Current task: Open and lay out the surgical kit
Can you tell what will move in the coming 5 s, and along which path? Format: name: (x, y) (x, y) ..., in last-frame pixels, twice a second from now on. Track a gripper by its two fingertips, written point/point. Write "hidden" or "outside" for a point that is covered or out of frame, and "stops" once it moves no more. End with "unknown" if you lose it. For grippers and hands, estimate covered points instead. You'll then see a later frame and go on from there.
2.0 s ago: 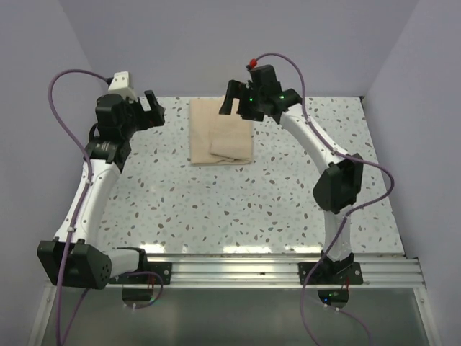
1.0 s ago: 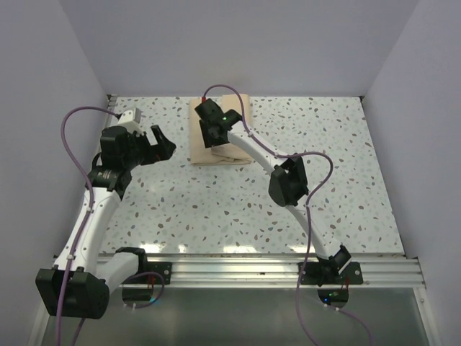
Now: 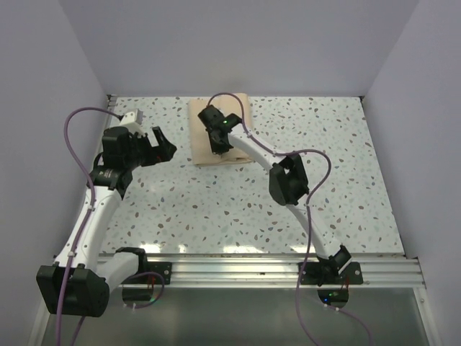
beige wrap cloth: (220, 130) (230, 130) (242, 133) (245, 133) (237, 133) (220, 133) (222, 134) stops
robot's left gripper: (153, 152)/(175, 147) (171, 134)/(192, 132) (222, 140)/(243, 145) (224, 154)/(234, 157) (218, 142)/(218, 142) (127, 145)/(152, 137) (133, 166)/(158, 159) (134, 170)/(158, 161) (134, 176)/(158, 167) (127, 174)/(152, 165) (128, 168)/(153, 158)
robot's right gripper: (222, 152)/(222, 152) (283, 126)/(283, 126) (303, 154)/(325, 159) (304, 153)/(326, 159) (302, 142)/(324, 149) (286, 123)/(306, 133) (281, 105)/(296, 117) (289, 108)/(300, 117) (291, 113)/(291, 113) (290, 116)/(290, 116) (262, 136)/(262, 136)

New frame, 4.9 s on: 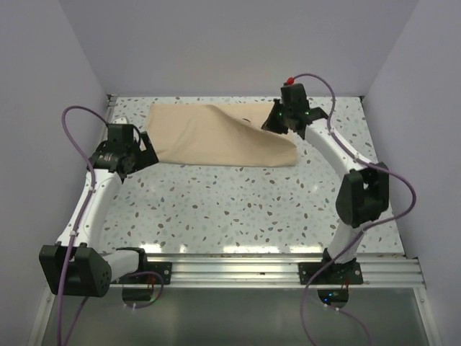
beige wrap cloth: (222, 134) (218, 161) (216, 184) stops
steel instrument tray: hidden (223, 138) (228, 145) (228, 146) (228, 146) (228, 146) (228, 146) (228, 147) (229, 163) (227, 191) (225, 207)
steel scissors: hidden (210, 143) (213, 150) (213, 150) (213, 150) (213, 150) (213, 150) (214, 151) (214, 168) (211, 196) (210, 212)
steel scissors: hidden (219, 143) (223, 150) (223, 150) (223, 150) (223, 150) (223, 150) (224, 151) (225, 168) (224, 197) (220, 213)
steel tweezers: hidden (241, 141) (246, 149) (246, 149) (246, 149) (246, 149) (246, 149) (246, 150) (248, 167) (249, 196) (246, 213)
steel tweezers: hidden (244, 139) (248, 147) (249, 147) (249, 147) (249, 147) (249, 147) (249, 149) (252, 165) (252, 194) (251, 209)
steel scalpel handle: hidden (228, 139) (233, 147) (233, 147) (233, 147) (233, 147) (233, 147) (233, 149) (233, 165) (230, 194) (227, 212)
robot's left gripper: (128, 169)/(153, 159) (125, 156)/(150, 145) (119, 165)/(144, 151) (146, 161)/(168, 155) (175, 131)/(186, 129) (200, 135)/(210, 134) (197, 139)/(204, 139) (199, 143)/(199, 143) (200, 156)/(200, 156) (193, 184)/(193, 184) (178, 197)/(192, 197)
robot's right gripper: (265, 127)/(265, 127) (295, 210)/(295, 210) (289, 231)/(313, 235) (268, 177)/(292, 182) (253, 142)/(258, 143) (258, 142)/(265, 143) (258, 148)/(263, 149) (259, 147)/(259, 147) (263, 161)/(263, 161) (263, 194)/(263, 194) (260, 208)/(283, 209)

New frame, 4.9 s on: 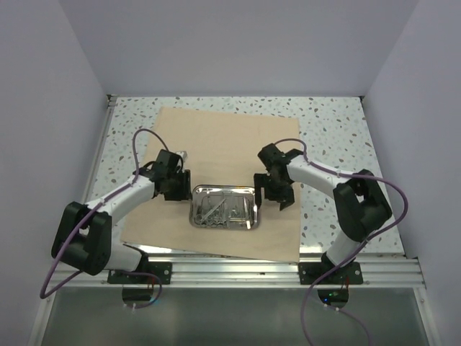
steel scissors: (210, 212) (210, 212) (210, 212) (210, 212) (210, 212) (210, 212) (212, 210) (216, 195) (211, 186) (207, 148) (219, 141)
steel scissors: (220, 213) (220, 213) (220, 213) (220, 213) (220, 213) (220, 213) (220, 211) (222, 202) stops
robot's left gripper: (182, 198)/(192, 198) (168, 181)/(189, 180) (181, 180)/(195, 181) (211, 197)/(222, 203) (210, 200)/(219, 205) (216, 199)/(222, 203) (221, 196)/(223, 196) (223, 185)/(224, 185) (221, 177)/(222, 178) (209, 127)/(210, 127) (224, 129)/(229, 129)
robot's right gripper: (258, 208)/(279, 208) (252, 183)/(270, 183) (236, 197)/(248, 195) (240, 191)/(264, 187) (264, 182)/(289, 180) (268, 183)/(293, 181) (272, 180)/(297, 179) (275, 178)/(299, 177) (276, 177)/(301, 177) (275, 180)/(299, 181) (275, 182)/(299, 184)

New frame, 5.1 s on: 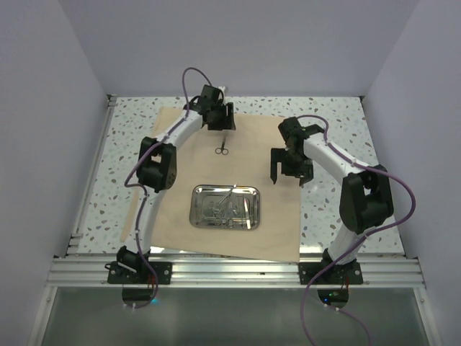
steel scissors: (223, 200) (223, 200) (223, 200) (222, 200) (221, 185) (219, 154) (217, 141) stops
steel tweezers: (246, 213) (246, 213) (246, 213) (246, 213) (246, 213) (246, 213) (246, 213) (246, 213) (247, 212) (248, 210) (245, 196)
steel tweezers: (251, 209) (251, 209) (251, 209) (251, 209) (251, 209) (251, 209) (251, 209) (251, 209) (251, 209) (250, 208) (239, 193)
robot's left gripper: (223, 129)/(235, 129) (219, 156)/(232, 160) (216, 188)/(225, 194) (216, 194)/(224, 199) (227, 191)/(228, 192) (230, 167)/(230, 167) (217, 133)/(217, 133) (210, 137)/(225, 139) (188, 143)/(203, 144) stops
robot's right gripper: (275, 182)/(299, 184) (275, 185)/(298, 187) (275, 187)/(298, 189) (275, 188)/(299, 189) (274, 187)/(298, 188) (258, 185)/(281, 185) (247, 186)/(270, 185) (243, 190)/(262, 188) (243, 199)/(248, 198) (245, 198)/(245, 198) (241, 181)/(241, 181)

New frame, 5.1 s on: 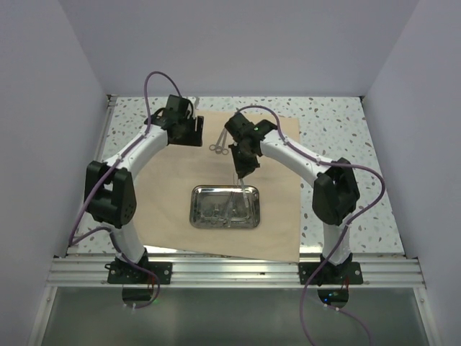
steel tweezers: (244, 192) (260, 200) (271, 152) (265, 144) stops
robot's left gripper: (186, 143)/(201, 144) (187, 143)/(201, 145) (210, 153)/(223, 155) (221, 171)/(234, 172) (222, 186)/(234, 186) (224, 190)/(236, 191) (234, 187)/(235, 187) (231, 186)/(231, 186) (218, 179)/(242, 179) (218, 186)/(241, 186) (230, 187)/(232, 187)
robot's right gripper: (241, 176)/(241, 176) (254, 193)/(254, 192) (272, 140)/(273, 140) (258, 131)/(277, 135) (270, 140)/(293, 146) (277, 156)/(301, 161) (277, 160)/(302, 165) (277, 162)/(301, 166) (277, 166)/(301, 170) (278, 172)/(302, 177) (278, 173)/(302, 178)

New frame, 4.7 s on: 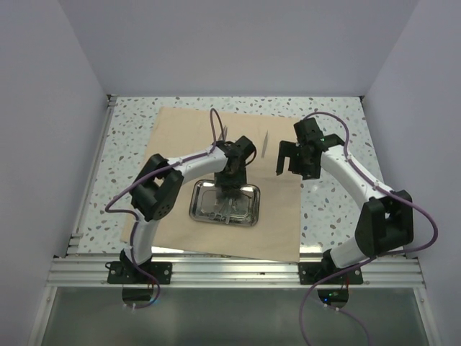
steel tweezers: (233, 196) (234, 193) (235, 188) (238, 197) (238, 197) (238, 199) (240, 194) (246, 175) (252, 149) (260, 144) (262, 143)
steel scalpel handle: (229, 208) (228, 206) (228, 204) (228, 203) (230, 200) stops
robot's left gripper: (223, 187)/(238, 186) (229, 187)/(230, 187) (234, 169)/(235, 169) (229, 181)/(242, 183) (231, 192)/(239, 194) (234, 194)/(242, 195) (239, 197)/(239, 197) (257, 156)/(257, 156) (255, 141)/(255, 141) (260, 135)/(271, 135) (226, 136)/(242, 140)

